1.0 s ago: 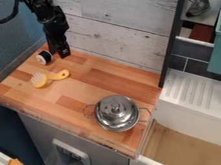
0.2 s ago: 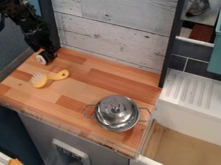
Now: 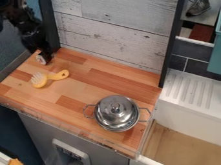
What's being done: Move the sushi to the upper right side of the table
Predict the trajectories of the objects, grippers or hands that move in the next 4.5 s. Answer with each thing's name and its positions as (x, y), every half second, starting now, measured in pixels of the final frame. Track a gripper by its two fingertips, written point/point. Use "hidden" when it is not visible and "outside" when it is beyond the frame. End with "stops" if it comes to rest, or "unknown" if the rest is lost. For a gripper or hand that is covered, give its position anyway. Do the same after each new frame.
sushi roll: (44, 58) (44, 57) (45, 57) (54, 51) (64, 45) (81, 51) (101, 64) (117, 75) (117, 79) (117, 79)
black robot gripper: (49, 61)/(34, 52) (44, 64)/(30, 57) (47, 67)/(36, 61) (56, 61)/(47, 55) (66, 55)/(59, 49) (81, 60)/(75, 54) (100, 73)/(95, 66) (116, 85)/(111, 76) (117, 89)/(112, 79) (118, 78)/(111, 63)

